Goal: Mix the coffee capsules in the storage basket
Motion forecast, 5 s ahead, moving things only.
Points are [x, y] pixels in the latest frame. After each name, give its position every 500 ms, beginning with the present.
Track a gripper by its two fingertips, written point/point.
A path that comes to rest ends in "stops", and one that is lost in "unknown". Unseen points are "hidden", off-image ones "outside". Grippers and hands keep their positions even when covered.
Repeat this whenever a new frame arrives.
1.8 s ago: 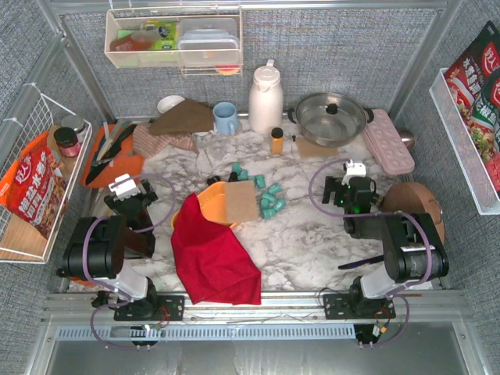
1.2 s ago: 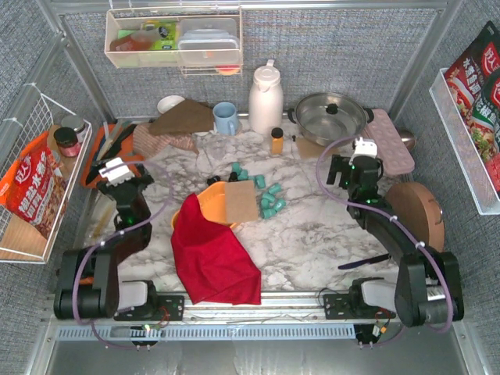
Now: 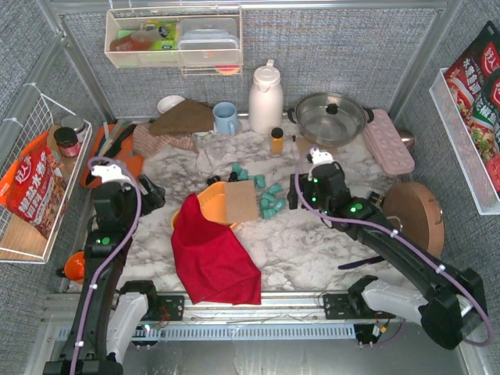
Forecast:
brown cardboard sheet: [241, 202] [241, 202] [241, 202] [241, 201] [240, 201] [240, 201] [237, 196] [239, 186] [291, 165] [341, 158] [342, 165]
robot's left gripper: [143, 197]/[164, 188] [181, 201]/[196, 198] [212, 204]/[225, 201] [221, 205]/[232, 203] [222, 208]/[232, 206] [223, 207]/[232, 205] [223, 204]/[232, 202] [218, 195]/[230, 194] [190, 178]/[215, 180] [169, 183]/[198, 187] [162, 184]/[192, 188]
robot's right gripper: [288, 195]/[311, 192] [254, 210]/[273, 204] [249, 212]/[264, 207] [250, 214]/[265, 210] [246, 215]/[261, 211] [243, 215]/[252, 213] [243, 212]/[246, 211] [245, 207]/[245, 207] [288, 177]/[288, 177] [341, 181]/[341, 181] [336, 172]/[336, 172]

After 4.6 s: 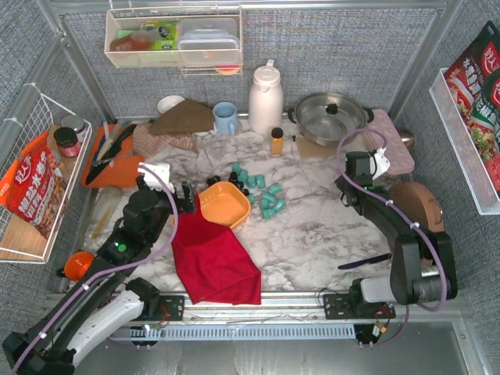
brown cardboard sheet: [352, 157] [339, 167] stops
robot's left gripper: [166, 183]/[196, 187] [162, 184]/[192, 188] [162, 183]/[192, 186] [159, 197]/[187, 192] [153, 236]/[174, 220] [168, 234]/[185, 224] [171, 229]/[185, 223] [173, 227]/[182, 223] [174, 223]/[183, 219] [176, 220]/[184, 217] [186, 208]/[186, 208]
robot's right gripper: [343, 180]/[343, 180] [335, 171]/[335, 171] [335, 160]/[343, 181] [326, 166]/[346, 181] [295, 191]/[319, 190] [289, 201]/[314, 198] [287, 204]/[311, 201] [286, 206]/[309, 203] stops

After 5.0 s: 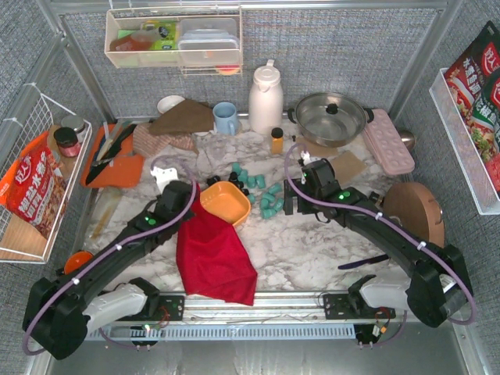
red cloth: [212, 253] [191, 217] [200, 189] [177, 132] [151, 127] [146, 136] [141, 145] stops
orange plastic basket: [212, 209] [212, 201] [212, 201] [212, 201] [212, 201] [212, 201] [212, 201] [209, 201] [206, 202] [203, 202] [198, 199]
robot's left gripper: [187, 206]/[187, 206] [200, 162]/[200, 162] [189, 133]/[189, 133] [145, 54]/[145, 54] [118, 47]/[118, 47] [100, 59]/[100, 59] [101, 85]/[129, 76] [132, 133]/[160, 124] [141, 171]/[168, 163] [142, 187]/[168, 177] [140, 193]/[166, 183]
robot's right gripper: [284, 207]/[307, 204] [284, 203]/[308, 200] [282, 202]/[306, 198] [279, 194]/[302, 190] [274, 196]/[296, 190] [262, 194]/[280, 188] [243, 190]/[256, 185] [242, 189]/[252, 186] [239, 193]/[248, 191] [240, 193]/[240, 193] [234, 196]/[234, 196]

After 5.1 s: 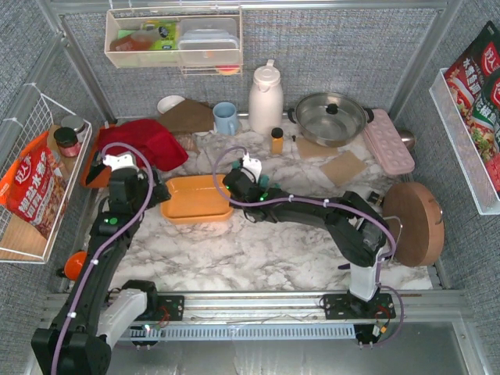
orange plastic basket: [197, 198] [197, 198] [198, 198] [198, 198] [197, 198] [191, 193] [182, 186] [178, 182] stops
robot's left gripper: [140, 196]/[166, 186] [158, 210]/[180, 201] [198, 210]/[216, 222] [210, 211]/[216, 230] [208, 212]/[209, 222] [196, 214]/[196, 216] [188, 200]/[188, 201] [182, 199]/[182, 202] [178, 176]/[183, 202] [170, 154]/[195, 169] [148, 164]/[176, 164]
robot's right gripper: [234, 196]/[234, 196] [225, 187]/[241, 186] [246, 193]/[264, 186] [263, 198]/[281, 190] [272, 201]/[291, 193] [273, 200]/[292, 193] [274, 200]/[293, 193] [274, 200]/[293, 193] [268, 200]/[288, 193] [241, 179]/[257, 170] [224, 163]/[235, 156]

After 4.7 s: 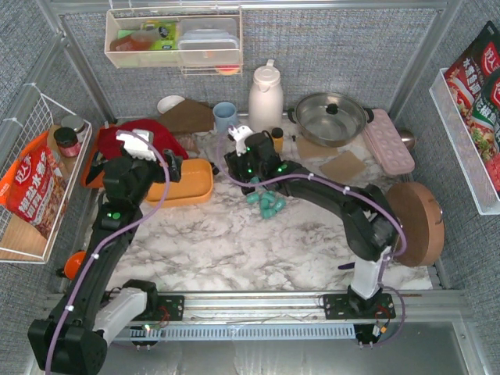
robot's left gripper: [154, 153]/[182, 156] [141, 170]/[170, 166] [136, 174]/[165, 169] [134, 174]/[163, 169] [136, 174]/[164, 169] [146, 165]/[173, 158] [192, 153]/[214, 139] [214, 156]/[230, 145] [211, 168]/[223, 156] [210, 174]/[221, 163] [209, 175]/[216, 167]
robot's right gripper: [230, 171]/[243, 162] [221, 162]/[231, 156] [216, 165]/[225, 159] [209, 172]/[219, 166] [208, 169]/[219, 164] [213, 161]/[226, 156] [258, 162]/[275, 157] [294, 172]/[313, 167] [299, 172]/[318, 167] stops

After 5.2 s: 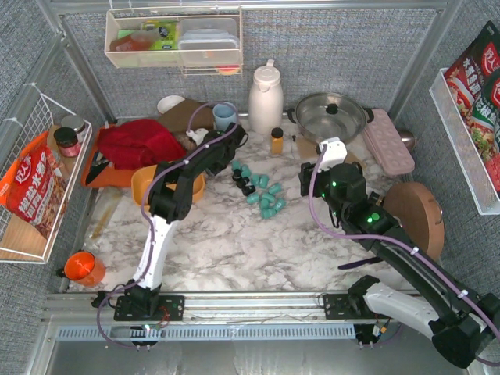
orange plastic basket: [168, 184] [168, 184] [168, 184] [167, 187] [175, 184] stops
black coffee capsule: [212, 168] hidden hidden hidden hidden hidden [207, 185] stops
robot's left gripper: [209, 175]/[217, 168] [216, 171]/[222, 166] [207, 158]/[214, 152] [180, 177]/[187, 172] [199, 176]/[207, 174] [201, 181]/[212, 180] [190, 173]/[209, 171] [177, 163]/[203, 159] [181, 178]/[206, 179] [180, 173]/[205, 175] [180, 173]/[206, 175]
robot's right gripper: [300, 173]/[320, 167] [300, 173]/[320, 168] [300, 173]/[320, 168] [300, 173]/[320, 168] [299, 174]/[319, 168] [298, 175]/[318, 169] [296, 175]/[316, 170] [285, 192]/[303, 186] [265, 218]/[287, 215] [258, 220]/[278, 218] [257, 214]/[275, 211]

